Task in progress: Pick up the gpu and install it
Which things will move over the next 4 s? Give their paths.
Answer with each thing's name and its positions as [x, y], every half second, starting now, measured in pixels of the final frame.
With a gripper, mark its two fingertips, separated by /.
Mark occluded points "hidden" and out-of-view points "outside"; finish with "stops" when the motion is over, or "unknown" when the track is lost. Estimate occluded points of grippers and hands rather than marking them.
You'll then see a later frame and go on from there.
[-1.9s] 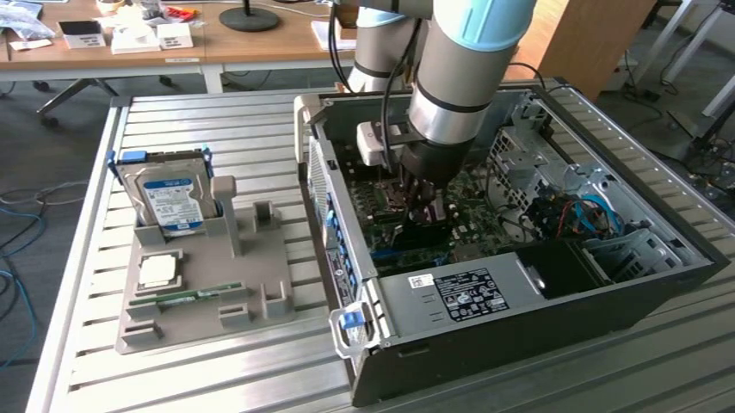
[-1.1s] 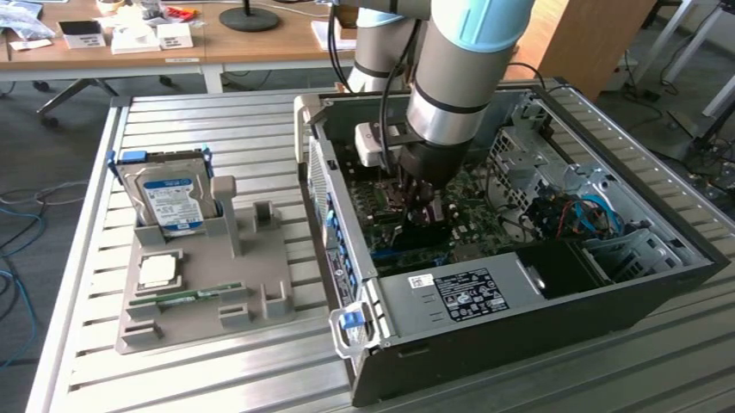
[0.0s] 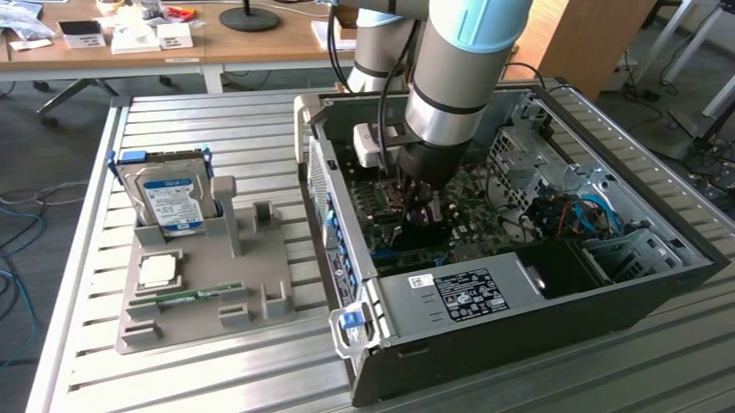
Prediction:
gripper: [410, 220]/[410, 220] [410, 220]/[410, 220] [411, 215]/[411, 215] [413, 207]/[413, 208] [415, 200]/[415, 200] [417, 194]/[417, 195] stops

